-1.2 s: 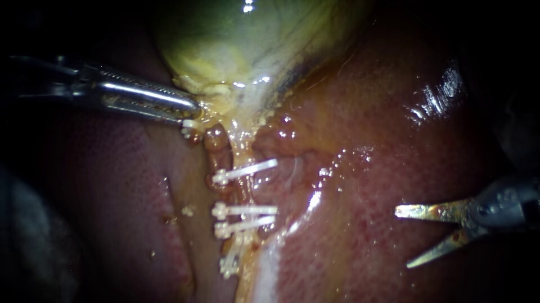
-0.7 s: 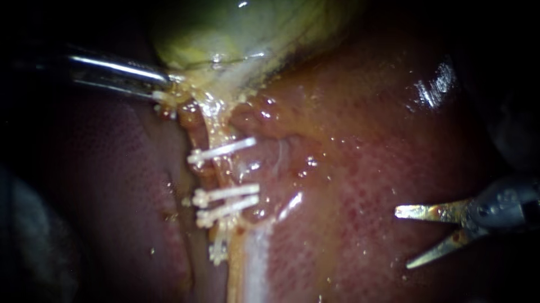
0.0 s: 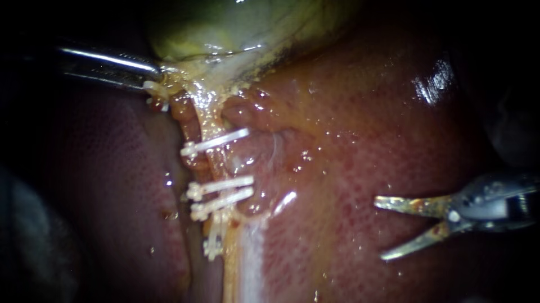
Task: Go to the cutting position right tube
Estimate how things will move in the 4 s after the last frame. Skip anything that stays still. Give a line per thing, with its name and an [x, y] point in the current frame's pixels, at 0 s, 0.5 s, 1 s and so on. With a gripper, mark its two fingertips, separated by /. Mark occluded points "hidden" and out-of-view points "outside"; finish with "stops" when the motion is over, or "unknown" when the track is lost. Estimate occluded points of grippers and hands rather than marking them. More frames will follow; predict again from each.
tube with three white clips: [219, 187] [219, 187] [219, 187] [219, 187] [218, 188] [216, 188] [212, 191] [208, 197] [208, 197]
right gripper: [375, 201]/[381, 258] [330, 189]/[330, 235] [284, 178]/[278, 212] [239, 166]/[226, 189] [212, 169]/[199, 197] [179, 162]/[174, 193] [152, 164]/[154, 199] [143, 175]/[145, 214] [143, 174]/[144, 213]

